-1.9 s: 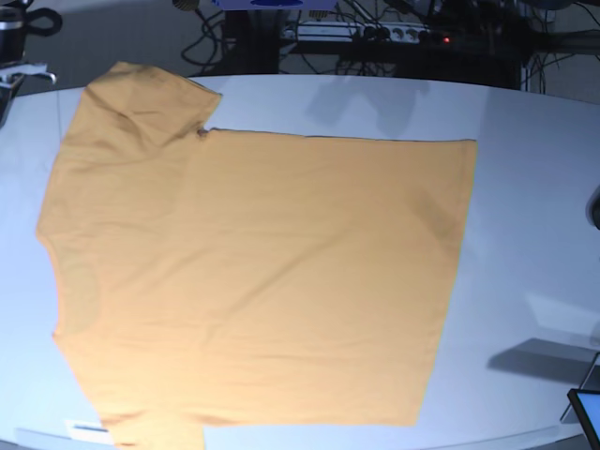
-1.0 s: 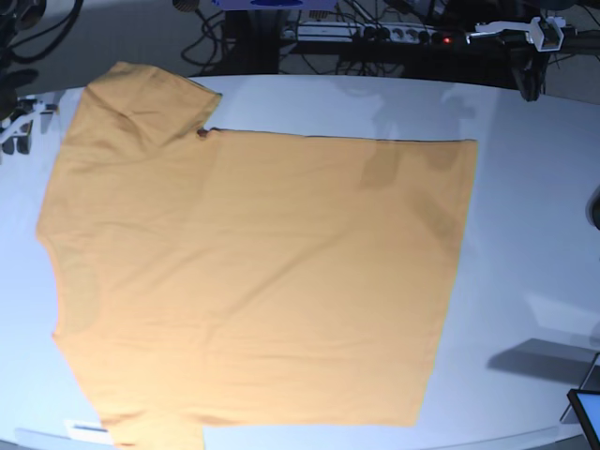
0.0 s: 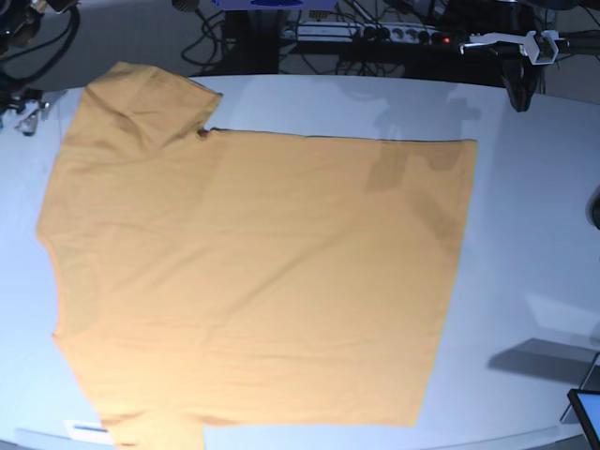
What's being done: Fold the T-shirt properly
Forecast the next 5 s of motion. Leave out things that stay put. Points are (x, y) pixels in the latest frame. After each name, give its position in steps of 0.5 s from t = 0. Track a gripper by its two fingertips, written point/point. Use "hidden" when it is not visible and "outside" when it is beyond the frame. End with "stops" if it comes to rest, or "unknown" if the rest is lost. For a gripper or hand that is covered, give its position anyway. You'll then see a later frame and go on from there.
robot's left gripper: (520, 105)/(516, 106) (520, 105)/(516, 106) (520, 103)/(517, 103) (521, 107)/(518, 108) (534, 107)/(531, 108) (530, 107)/(527, 108) (530, 108)/(527, 109) (530, 108)/(527, 109) (534, 107)/(522, 111) (506, 128)/(496, 132) (500, 121)/(491, 126)
robot's right gripper: (31, 131)/(1, 127) (92, 166)/(59, 170) (97, 155)/(63, 157) (96, 169)/(64, 169) (58, 158)/(27, 156) (75, 148)/(45, 145) (82, 153)/(53, 150) (71, 150)/(70, 150) stops

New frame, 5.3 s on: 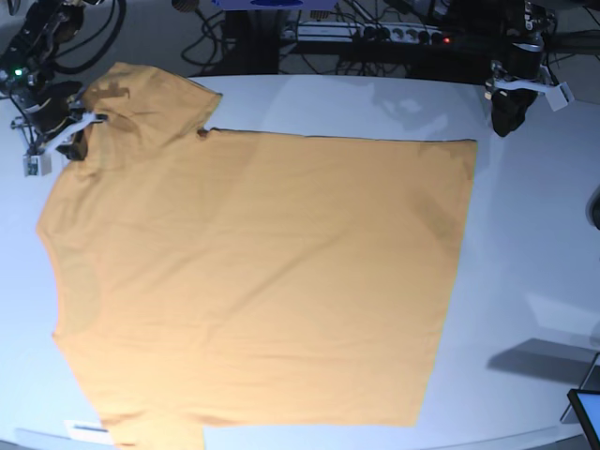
orange T-shirt: (246, 264) (246, 264) (246, 264) (246, 264) (246, 263) (248, 258) (250, 254) (254, 261) (258, 268) (261, 276) (264, 289)
robot's left gripper: (505, 126)/(497, 131) (486, 138)/(477, 142) (469, 150)/(459, 154) (464, 161)/(455, 164) (450, 171)/(449, 172) (447, 160)/(447, 161) (456, 140)/(455, 140) (476, 145)/(476, 145) (489, 157)/(488, 157) (510, 185)/(509, 185) (521, 211)/(520, 211)
robot's right gripper: (81, 154)/(80, 154) (81, 154)/(80, 154) (81, 154)/(80, 154) (81, 154)/(80, 154) (81, 154)/(80, 154) (80, 154)/(79, 154) (68, 140)/(67, 140) (62, 148)/(61, 148) (52, 175)/(51, 175) (40, 206)/(39, 206) (62, 241)/(61, 241)

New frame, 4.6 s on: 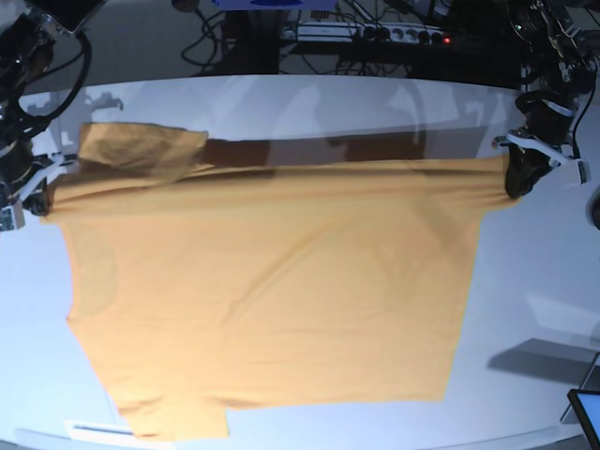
orange T-shirt: (261, 278) (264, 292) (266, 303) (264, 306) (262, 310) stops
robot's left gripper: (511, 192)/(510, 192) (522, 213)/(521, 213) (516, 217)/(515, 217) (504, 233)/(503, 233) (504, 252)/(504, 252) (505, 271)/(489, 275) (522, 277)/(498, 281) (496, 245)/(496, 245) (459, 236)/(458, 236) (465, 260)/(465, 260) (481, 252)/(481, 252)
robot's right gripper: (40, 211)/(39, 211) (67, 248)/(66, 248) (54, 264)/(53, 264) (64, 284)/(63, 284) (72, 292)/(71, 292) (82, 303)/(69, 306) (79, 298)/(50, 304) (76, 275)/(75, 275) (110, 266)/(110, 266) (122, 268)/(121, 268) (110, 276)/(110, 276)

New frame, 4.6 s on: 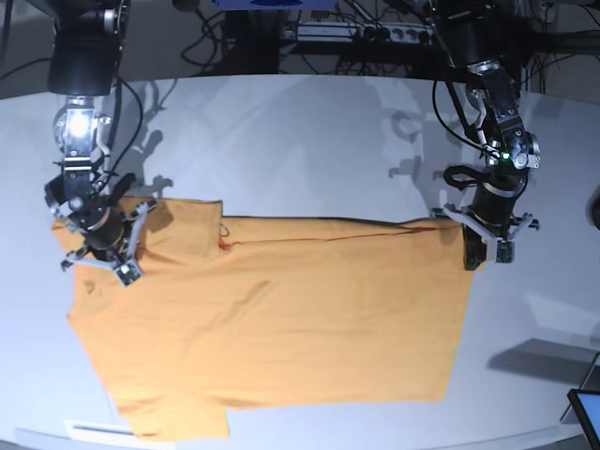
orange T-shirt: (258, 311) (258, 311) (258, 310) (259, 304) (260, 286) (262, 264) (260, 254) stops
robot's left gripper: (466, 264)/(466, 264) (478, 248)/(478, 248) (472, 247)/(471, 247) (478, 230)/(478, 230) (479, 214)/(479, 214) (484, 180)/(484, 180) (494, 150)/(494, 150) (501, 206)/(500, 205) (470, 203)/(470, 203) (470, 181)/(469, 181) (468, 159)/(468, 159)
robot's right gripper: (129, 266)/(129, 266) (111, 277)/(110, 277) (118, 262)/(117, 262) (109, 248)/(109, 248) (92, 218)/(92, 218) (99, 186)/(98, 186) (98, 163)/(98, 163) (97, 167)/(96, 167) stops

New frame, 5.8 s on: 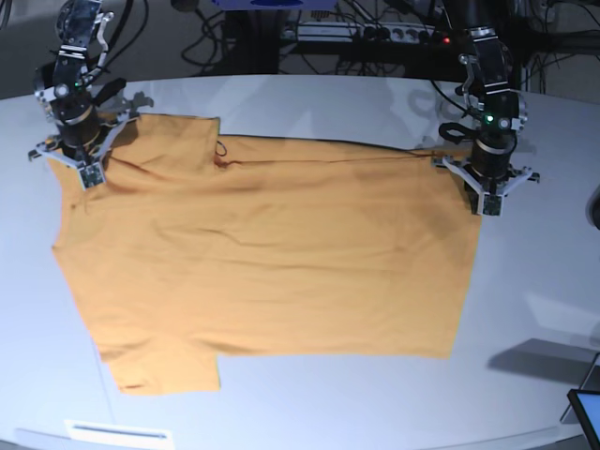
orange T-shirt: (261, 251) (262, 246) (264, 233) (264, 221) (265, 215) stops
robot's left gripper: (474, 207)/(473, 207) (473, 183)/(473, 183) (474, 167)/(474, 167) (482, 155)/(482, 155) (486, 160)/(486, 160) (496, 183)/(488, 182) (511, 203)/(493, 201) (535, 235)/(517, 234) (531, 232)/(514, 232) (533, 235)/(515, 234) (535, 230)/(517, 230)
robot's right gripper: (97, 167)/(96, 168) (98, 165)/(97, 165) (97, 153)/(97, 153) (90, 142)/(90, 142) (88, 142)/(88, 142) (88, 140)/(72, 146) (67, 177)/(50, 183) (37, 242)/(20, 247) (53, 258)/(38, 264) (65, 274)/(51, 279) (71, 290)/(57, 295)

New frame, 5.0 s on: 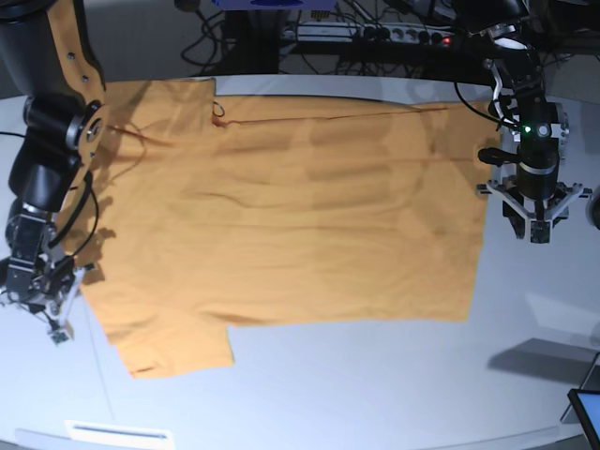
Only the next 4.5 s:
robot's right gripper: (71, 290)/(57, 295) (61, 296)/(48, 297) (85, 298)/(72, 299) (94, 299)/(81, 300) (113, 300)/(100, 301) (99, 297)/(86, 298) (85, 310)/(72, 311) (95, 299)/(82, 301) (94, 297)/(81, 299) (102, 299)/(89, 300)

